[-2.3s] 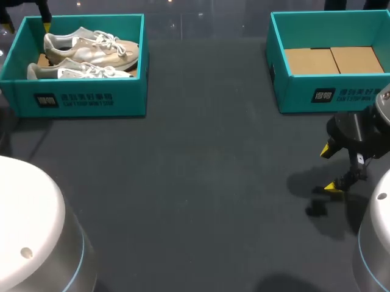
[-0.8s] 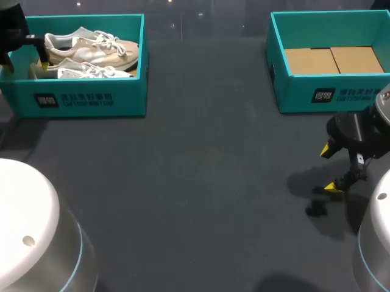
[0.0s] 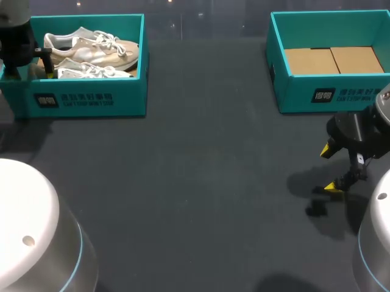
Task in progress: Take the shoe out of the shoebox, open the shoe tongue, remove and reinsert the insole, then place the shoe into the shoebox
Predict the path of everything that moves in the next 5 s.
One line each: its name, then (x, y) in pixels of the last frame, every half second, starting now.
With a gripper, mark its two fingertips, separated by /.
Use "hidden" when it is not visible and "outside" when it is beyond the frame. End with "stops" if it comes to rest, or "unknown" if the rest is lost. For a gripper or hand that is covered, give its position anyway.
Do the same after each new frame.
white and navy sneaker: (80, 78) (80, 78) (80, 77) (78, 70) (69, 59) (62, 41) (60, 24) (85, 44) (125, 85) (156, 128) (165, 143)
robot's left gripper: (47, 80)/(21, 82) (47, 84)/(24, 85) (46, 88)/(28, 89) (33, 86)/(28, 86) (26, 74)/(21, 74) (10, 46)/(4, 46) (4, 28)/outside (21, 34)/(14, 33) (65, 90)/(58, 90) (94, 130)/(87, 129) (97, 143)/(90, 142)

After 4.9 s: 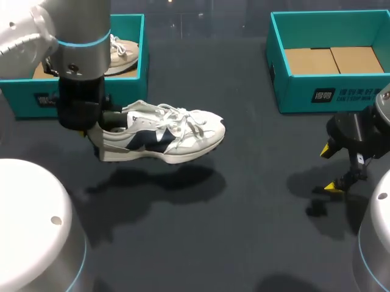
white and navy sneaker: (158, 134) (193, 179) (203, 184) (214, 188) (220, 191) stops
robot's left gripper: (93, 136)/(86, 135) (127, 173)/(121, 172) (138, 174)/(132, 173) (154, 184)/(148, 183) (162, 184)/(156, 183) (162, 185)/(156, 183) (180, 184)/(151, 179) (170, 169)/(133, 175) (150, 160)/(116, 175) (139, 151)/(112, 178) (134, 155)/(117, 185)

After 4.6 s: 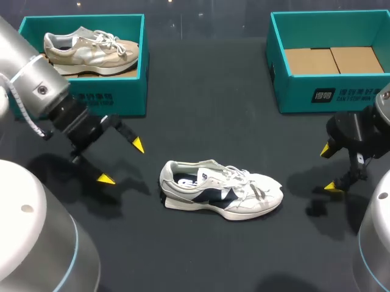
robot's left gripper: (140, 155)/(115, 182) (133, 155)/(117, 186) (123, 165)/(115, 195) (124, 166)/(118, 195) (131, 166)/(125, 195) (147, 169)/(141, 197) (160, 172)/(154, 198) (167, 173)/(162, 200) (174, 173)/(170, 200) (181, 175)/(177, 202) (189, 177)/(184, 205)

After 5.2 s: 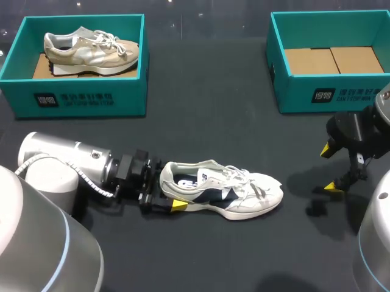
robot's right gripper: (327, 191)/(324, 161) (327, 191)/(324, 161) (327, 191)/(324, 161) (327, 191)/(324, 161) (327, 191)/(324, 161) (313, 177)/(320, 153) (283, 177)/(303, 155) (270, 180)/(294, 159) (271, 183)/(296, 162) (252, 181)/(282, 163) (233, 188)/(263, 170)

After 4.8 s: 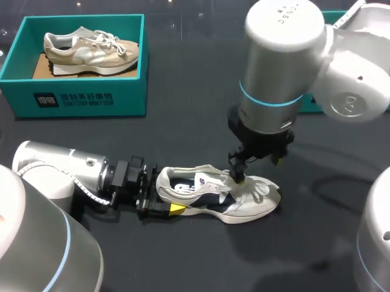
robot's right gripper: (241, 183)/(271, 165) (230, 188)/(260, 171) (222, 177)/(258, 169) (206, 176)/(243, 170) (203, 178)/(239, 174) (193, 178)/(229, 173) (187, 186)/(222, 178) (192, 189)/(225, 178) (197, 191)/(228, 179) (210, 185)/(223, 180) (214, 182)/(227, 178)

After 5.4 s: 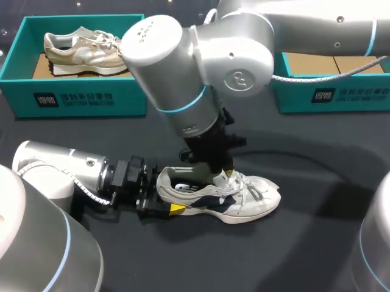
robot's right gripper: (226, 177)/(227, 177) (251, 174)/(252, 173) (258, 173)/(260, 173) (264, 179)/(265, 178) (266, 189)/(273, 187) (276, 192)/(288, 191) (283, 190)/(297, 189) (287, 172)/(298, 167) (276, 152)/(276, 152) (259, 151)/(259, 151) (227, 162)/(227, 162)

